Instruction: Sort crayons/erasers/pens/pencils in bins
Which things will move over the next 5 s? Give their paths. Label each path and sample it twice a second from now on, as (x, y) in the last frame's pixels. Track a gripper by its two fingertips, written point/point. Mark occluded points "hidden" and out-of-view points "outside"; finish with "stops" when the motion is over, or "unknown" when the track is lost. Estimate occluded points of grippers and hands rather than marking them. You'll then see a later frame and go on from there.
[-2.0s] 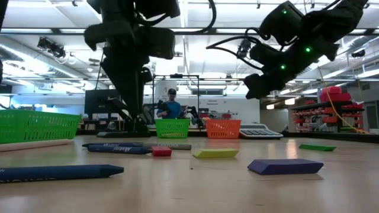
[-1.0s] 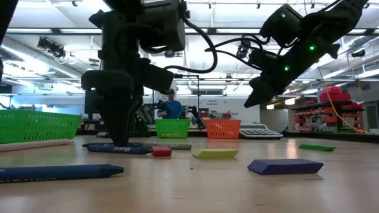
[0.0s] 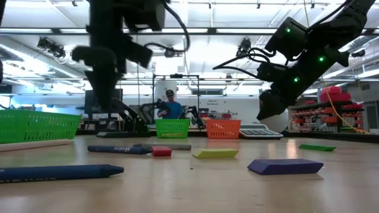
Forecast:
gray crayon: (163, 146) (163, 146) (164, 146) (164, 146) (164, 146) (164, 146) (164, 146) (164, 146) (165, 146) (164, 145) (127, 126)
robot's left gripper: (106, 109)/(106, 109) (88, 81)/(88, 82) (58, 91)/(58, 91) (78, 88)/(80, 88) (151, 70)/(152, 65) (173, 81)/(175, 76) (165, 119)/(165, 117) (156, 141)/(154, 141) (152, 147)/(150, 148) (145, 150)/(144, 150) (116, 123)/(116, 123)
robot's right gripper: (258, 119)/(263, 115) (258, 119)/(263, 116) (258, 120)/(263, 117) (256, 118)/(261, 115) (250, 114)/(255, 112) (244, 109)/(247, 108) (243, 108)/(246, 106) (243, 108)/(246, 106) (244, 109)/(247, 108) (244, 109)/(247, 108) (247, 112)/(250, 110)

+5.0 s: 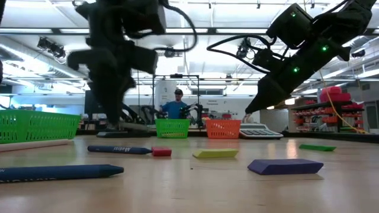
gray crayon: (127, 126) (104, 104) (107, 140) (107, 139) (107, 138) (107, 138) (107, 138) (107, 137) (105, 130) (98, 110) (85, 94)
robot's left gripper: (116, 123)/(116, 123) (92, 99)/(92, 98) (82, 93)/(83, 92) (106, 118)/(109, 117) (109, 133)/(112, 132) (107, 143)/(108, 143) (107, 143)/(108, 143) (108, 139)/(109, 139) (105, 132)/(105, 132) (116, 103)/(117, 102) (87, 96)/(88, 96)
robot's right gripper: (247, 112)/(250, 110) (249, 114)/(252, 112) (249, 114)/(252, 112) (241, 106)/(245, 104) (243, 109)/(246, 106) (244, 110)/(247, 108) (245, 110)/(248, 108) (245, 110)/(248, 108) (247, 113)/(250, 110) (251, 116)/(254, 114) (254, 118)/(256, 115)

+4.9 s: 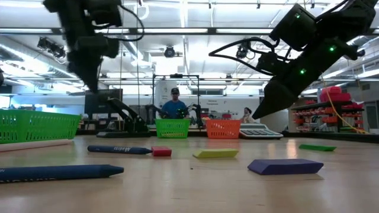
gray crayon: (91, 92) (58, 104) hidden hidden hidden hidden hidden hidden hidden hidden hidden
robot's left gripper: (96, 93)/(96, 93) (64, 103)/(64, 103) (42, 110)/(45, 110) (56, 100)/(60, 98) (107, 71)/(107, 67) (120, 75)/(119, 72) (155, 68)/(155, 63) (194, 67)/(195, 65) (191, 66)/(190, 64) (203, 44)/(203, 41) (198, 51)/(198, 49)
robot's right gripper: (254, 118)/(256, 115) (253, 117)/(256, 115) (253, 118)/(256, 115) (253, 117)/(256, 114) (250, 114)/(253, 112) (247, 111)/(250, 110) (240, 101)/(243, 100) (246, 101)/(248, 101) (231, 86)/(234, 86) (222, 58)/(224, 62) (231, 55)/(231, 61)

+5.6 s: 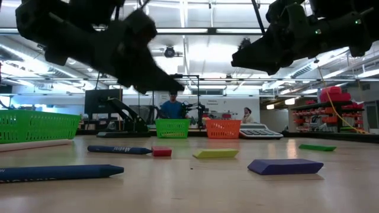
dark blue crayon: (119, 150) (119, 150) (119, 150) (119, 150) (119, 150) (119, 150) (119, 150) (119, 150) (119, 150) (121, 150) (110, 135)
robot's left gripper: (184, 89)/(184, 87) (182, 100)/(182, 99) (195, 84)/(194, 84) (196, 86)/(195, 85) (196, 87)/(196, 87) (183, 93)/(182, 92) (138, 125)/(124, 123) (117, 142)/(104, 141) (111, 159)/(100, 162) (111, 160)/(109, 160) (110, 142)/(108, 142)
robot's right gripper: (232, 59)/(232, 65) (226, 69)/(228, 72) (227, 69)/(229, 74) (229, 68)/(230, 73) (233, 78)/(234, 83) (241, 95)/(242, 99) (240, 94)/(241, 98) (243, 91)/(244, 96) stops

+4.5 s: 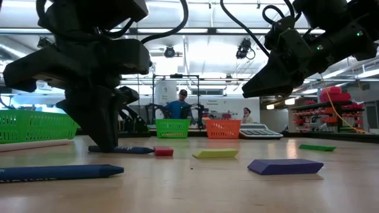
dark blue crayon: (121, 150) (110, 135) (98, 120) (89, 110) (89, 124) (89, 138) stops
robot's left gripper: (111, 160)/(109, 160) (110, 142)/(108, 142) (85, 126)/(83, 127) (77, 106)/(76, 106) (64, 90)/(64, 90) (50, 91)/(50, 91) (89, 93)/(91, 92) (100, 119)/(104, 120) (93, 135)/(96, 136) (92, 141)/(94, 141) (95, 141)/(96, 141)
robot's right gripper: (243, 91)/(244, 96) (243, 91)/(244, 96) (243, 92)/(245, 97) (244, 92)/(245, 98) (246, 94)/(247, 100) (247, 95)/(248, 101) (244, 91)/(246, 97) (251, 100)/(252, 105) (260, 108)/(259, 110) stops

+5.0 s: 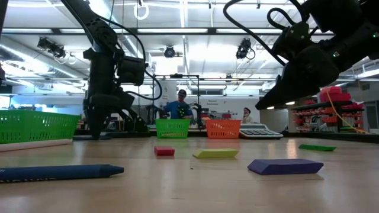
dark blue crayon: (91, 138) (94, 138) (104, 139) (105, 139) (105, 139) (105, 139) (105, 139) (105, 139) hidden hidden hidden
robot's left gripper: (95, 141)/(96, 141) (98, 140)/(99, 140) (109, 131)/(109, 131) (107, 132)/(108, 131) (105, 134)/(108, 134) (108, 141)/(110, 141) (106, 144)/(107, 144) (109, 141)/(109, 141) (108, 111)/(108, 111) (71, 94)/(71, 94) (37, 109)/(40, 110)

